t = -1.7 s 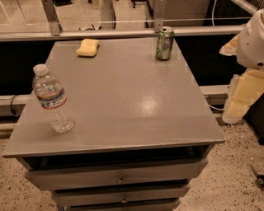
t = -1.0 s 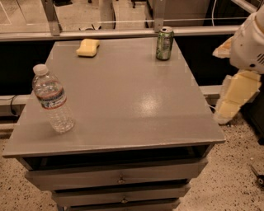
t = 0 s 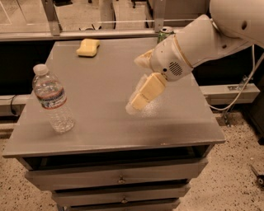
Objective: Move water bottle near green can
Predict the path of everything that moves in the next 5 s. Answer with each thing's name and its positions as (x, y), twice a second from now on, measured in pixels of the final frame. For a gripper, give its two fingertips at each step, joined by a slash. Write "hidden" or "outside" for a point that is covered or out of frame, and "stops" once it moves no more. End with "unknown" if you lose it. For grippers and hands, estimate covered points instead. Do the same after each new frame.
clear plastic water bottle: (53, 100) (53, 100) (53, 100) (53, 100) (53, 100) (53, 100) (52, 100) (53, 99) (68, 94) (88, 86) (110, 74)
robot gripper with yellow fingers: (129, 111)/(135, 61) (121, 112)/(128, 62) (101, 110)/(111, 62) (75, 110)/(88, 62) (45, 113)/(63, 62) (33, 113)/(51, 65) (26, 109)/(40, 74) (28, 104)/(38, 79) (46, 98)/(55, 75) (67, 89)/(74, 68) (90, 76)/(97, 57)

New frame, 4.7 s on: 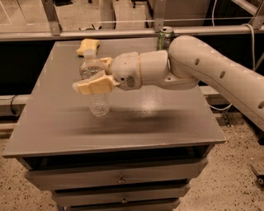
clear plastic water bottle: (94, 84) (118, 69) (141, 55) (157, 46) (158, 44) (163, 40) (170, 35) (178, 33) (179, 35) (178, 37) (179, 38)
robot gripper with yellow fingers: (74, 86)/(81, 66) (98, 71)/(105, 53) (121, 57)/(129, 39) (138, 47)/(145, 31) (139, 45)/(147, 29) (144, 40)/(152, 25) (152, 33)/(160, 21) (159, 29)/(168, 20) (162, 31)/(170, 22) (162, 33)/(171, 25) (163, 33)/(172, 25)

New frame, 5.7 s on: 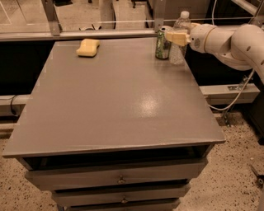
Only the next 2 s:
robot gripper with yellow fingers: (165, 34)/(174, 26) (161, 41)/(183, 22) (167, 43)/(193, 20) (178, 44)/(205, 20) (189, 44)/(216, 21)

